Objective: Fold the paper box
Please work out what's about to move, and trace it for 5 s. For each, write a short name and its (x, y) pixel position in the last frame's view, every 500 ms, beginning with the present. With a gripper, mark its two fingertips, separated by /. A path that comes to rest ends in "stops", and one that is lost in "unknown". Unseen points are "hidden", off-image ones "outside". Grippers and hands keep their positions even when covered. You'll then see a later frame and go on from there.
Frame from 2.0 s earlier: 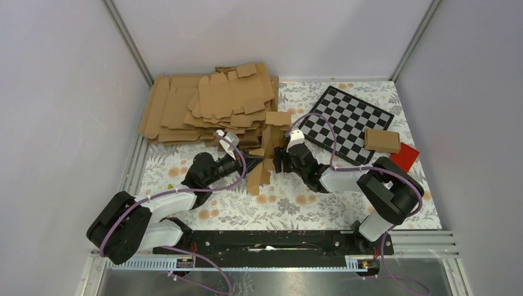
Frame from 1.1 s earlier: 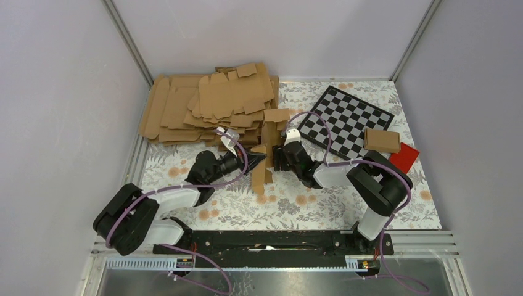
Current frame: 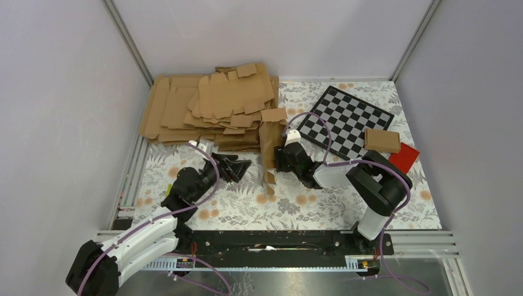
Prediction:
brown cardboard box: (273, 146) (272, 147) (270, 150) (276, 154) (275, 155) (274, 158) (276, 160) (276, 161) (276, 161) (272, 154) (288, 148)
robot's left gripper: (238, 155)/(250, 160) (246, 165)/(248, 164) (261, 165)/(261, 165) (266, 168)/(266, 168) (260, 161)/(260, 161) (246, 153)/(257, 154) (245, 154)/(256, 156) (247, 154)/(258, 156) (244, 157)/(255, 159) stops
robot's right gripper: (276, 161)/(287, 158) (275, 162)/(287, 158) (274, 163)/(286, 159) (276, 163)/(286, 160) (276, 166)/(288, 163) (274, 169)/(292, 164) (279, 163)/(298, 156) (280, 153)/(297, 144) (280, 147)/(296, 139) (284, 142)/(284, 142) (313, 138)/(313, 138)

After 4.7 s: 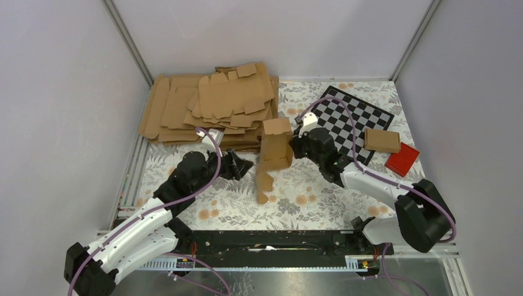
brown cardboard box: (275, 153) (300, 143) (306, 141) (303, 143) (299, 144) (300, 143) (300, 147) (296, 156) (291, 151) (279, 165) (267, 185)
robot's left gripper: (241, 159)/(252, 162) (242, 154)/(256, 160) (243, 151)/(258, 155) (247, 150)/(261, 156) (257, 153)/(271, 160) (277, 155)/(292, 171) (281, 157)/(292, 164) (278, 161)/(278, 161) (268, 161)/(268, 161) (264, 142)/(264, 142) (257, 169)/(258, 169)
robot's right gripper: (290, 142)/(290, 142) (324, 140)/(324, 140) (326, 145)/(326, 145) (318, 147)/(318, 147) (313, 145)/(313, 145) (314, 144)/(314, 144) (315, 144)/(315, 144) (303, 142)/(323, 145) (301, 142)/(323, 141) (296, 131)/(320, 128) (295, 153)/(316, 149)

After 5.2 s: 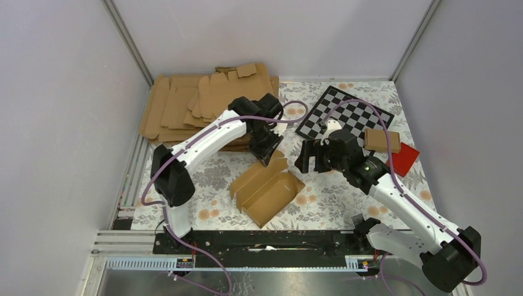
robot's left gripper: (264, 163)/(267, 165) (261, 161)/(272, 170) (266, 166)/(266, 167) (267, 164)/(267, 164) (268, 167)/(268, 167) (269, 167)/(269, 167) (269, 168)/(269, 168) (270, 167)/(270, 167) stops
robot's right gripper: (296, 163)/(316, 159) (297, 169)/(314, 172) (297, 170)/(308, 175) (296, 175)/(305, 179) (302, 167)/(311, 171) (296, 171)/(297, 174) (289, 177)/(292, 178) (289, 184)/(295, 183) (290, 187)/(297, 184) (293, 184)/(294, 184) (292, 184)/(299, 181)

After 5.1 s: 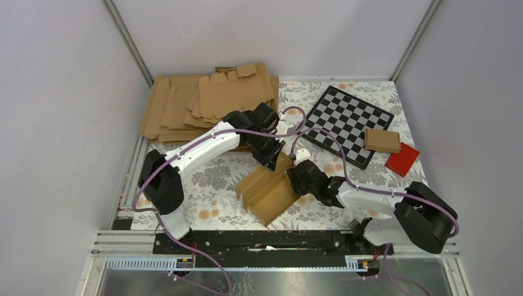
brown cardboard box: (268, 188) (268, 190) (268, 192) (265, 189) (270, 177) (278, 163) (278, 161) (278, 156) (279, 151) (284, 156) (288, 164)
robot's left gripper: (273, 169)/(274, 170) (271, 170)/(275, 173) (270, 173)/(270, 173) (269, 170)/(269, 170) (252, 150)/(268, 158) (236, 151)/(251, 154) (245, 149)/(255, 150) (254, 156)/(254, 156) (256, 145)/(256, 145) (262, 157)/(262, 157) (264, 160)/(264, 160)
robot's right gripper: (292, 185)/(301, 180) (286, 181)/(305, 172) (278, 165)/(292, 157) (281, 164)/(282, 163) (298, 156)/(298, 156) (305, 154)/(305, 154) (304, 155)/(304, 155) (303, 155)/(303, 155) (302, 140)/(302, 140) (307, 149)/(307, 149) (302, 155)/(313, 155)

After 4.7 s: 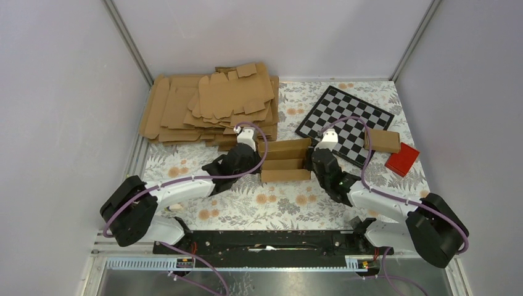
brown cardboard box: (286, 160) (289, 166) (294, 176) (294, 181) (294, 184) stops
robot's left gripper: (262, 160)/(262, 160) (266, 160)/(266, 160) (273, 166)/(273, 166) (274, 166)/(274, 166) (267, 171)/(272, 172) (253, 170)/(257, 171) (253, 171)/(257, 171) (257, 175)/(261, 175) (262, 179)/(266, 180) stops
robot's right gripper: (307, 152)/(307, 152) (296, 155)/(316, 152) (285, 161)/(304, 151) (291, 173)/(297, 169) (290, 181)/(296, 177) (282, 189)/(295, 181) (277, 191)/(293, 182) (287, 182)/(306, 173) (286, 188)/(304, 176) (286, 186)/(305, 174) (297, 166)/(310, 164)

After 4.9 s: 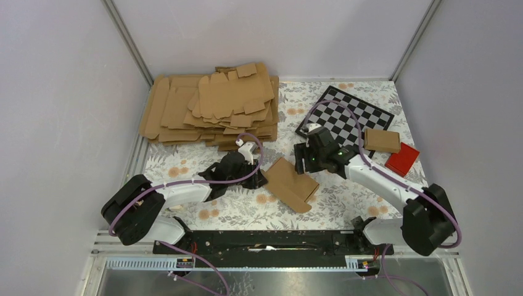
brown cardboard box: (290, 185) (289, 183) (287, 173) (297, 163) (294, 163) (287, 167) (281, 170) (281, 170) (282, 170) (283, 170) (285, 173)
robot's left gripper: (265, 181)/(267, 181) (268, 181)/(270, 181) (267, 174)/(270, 175) (263, 177)/(266, 177) (284, 168)/(287, 169) (273, 178)/(278, 180) (264, 173)/(274, 175) (261, 159)/(271, 158) (263, 161)/(273, 160) (261, 159)/(272, 158) (255, 139)/(268, 140)
robot's right gripper: (296, 169)/(310, 165) (300, 171)/(305, 171) (299, 165)/(301, 165) (303, 172)/(303, 172) (297, 173)/(298, 173) (290, 178)/(292, 178) (295, 173)/(301, 172) (289, 154)/(308, 151) (272, 172)/(292, 165) (281, 177)/(296, 170) (285, 181)/(294, 174)

